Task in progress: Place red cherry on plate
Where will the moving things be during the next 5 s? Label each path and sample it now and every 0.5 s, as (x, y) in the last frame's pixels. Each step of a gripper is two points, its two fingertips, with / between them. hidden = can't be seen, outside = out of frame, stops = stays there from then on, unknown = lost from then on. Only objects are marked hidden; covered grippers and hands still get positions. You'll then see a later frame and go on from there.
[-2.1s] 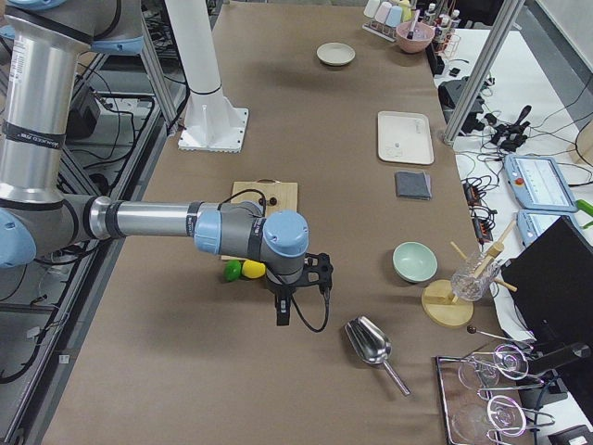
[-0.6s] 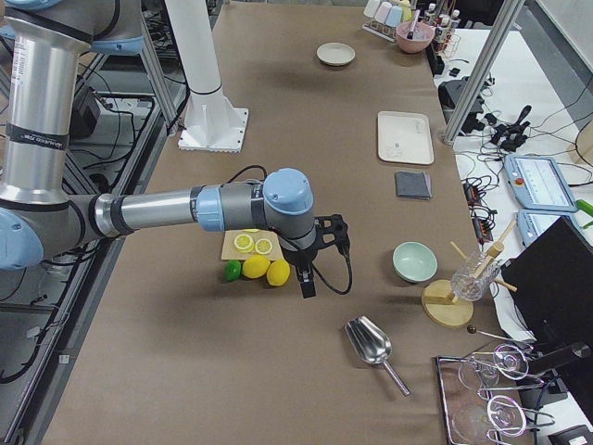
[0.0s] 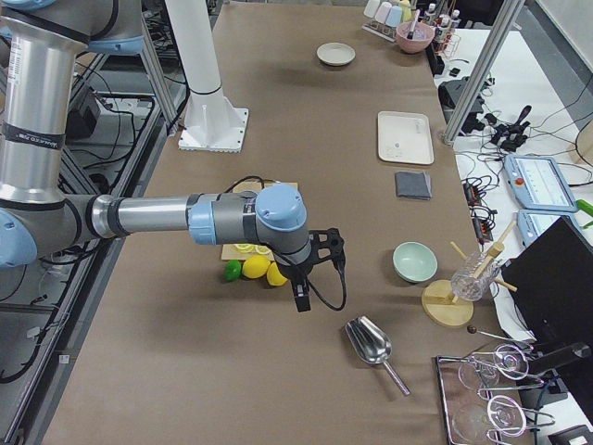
round cream plate: (335, 54) (335, 54) (333, 53) (331, 52) (333, 54) (335, 56) (330, 70) (320, 105) (314, 121) (313, 125) (312, 128)
robot's left gripper: outside (348, 26)/(340, 32) (343, 39)/(337, 45) (339, 44)/(338, 46) (339, 45)/(338, 45) (340, 45)/(340, 45) (333, 59)/(333, 59) (321, 96)/(321, 96) (311, 114)/(311, 115) (323, 90)/(322, 96) (342, 31)/(340, 41)
robot's right gripper: (300, 273)/(305, 306) (309, 264)/(310, 295) (313, 258)/(313, 288) (313, 257)/(313, 288) (313, 258)/(313, 288) (313, 257)/(313, 287) (314, 257)/(313, 287) (314, 256)/(313, 287) (314, 256)/(313, 286) (314, 240)/(311, 269) (306, 202)/(300, 227)

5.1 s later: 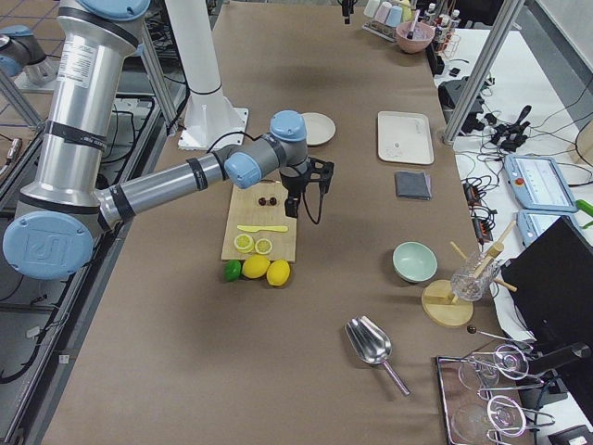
pair of dark red cherries: (268, 201) (268, 201) (268, 201) (268, 201) (268, 201) (268, 201) (269, 201) (271, 200) (277, 186) (286, 163) (296, 150)
robot's left gripper: (349, 17)/(345, 26) outside/(352, 5) outside/(351, 5) outside/(351, 5) outside/(350, 5) outside/(348, 6) outside/(347, 6) outside/(347, 6) outside/(346, 6) outside/(346, 7) (349, 2)/(343, 10)
robot's right gripper: (302, 194)/(295, 217) (289, 186)/(282, 207) (273, 188)/(267, 206) (264, 195)/(260, 210) (261, 197)/(258, 210) (263, 199)/(261, 210) (266, 197)/(265, 206) (269, 199)/(269, 203) (274, 190)/(274, 194) (284, 162)/(283, 166) (299, 135)/(298, 139)

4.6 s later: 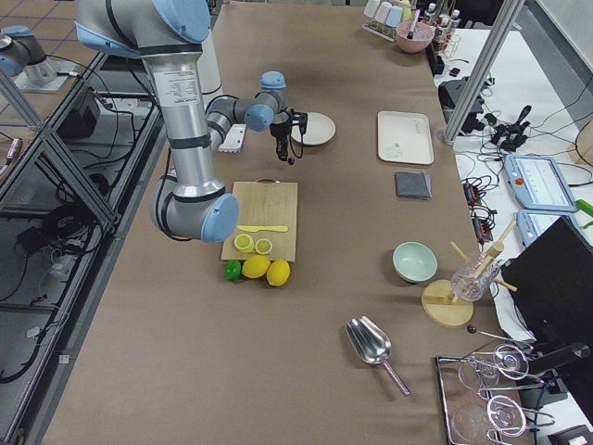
pair of dark red cherries: (287, 159) (298, 148) (308, 137) (317, 128) hidden hidden hidden hidden (317, 128) stops
robot's left gripper: outside/(346, 7) (348, 2)/(343, 11) (345, 6)/(340, 14) (338, 7)/(334, 15) outside/(329, 4) outside stops
robot's right gripper: (285, 158)/(285, 162) (301, 132)/(300, 135) (316, 115)/(312, 122) (320, 107)/(313, 120) (330, 126)/(326, 141) (348, 161)/(350, 179) (342, 226)/(350, 251) (296, 295)/(298, 329) (288, 313)/(288, 349) (282, 321)/(283, 357) (279, 322)/(279, 358)

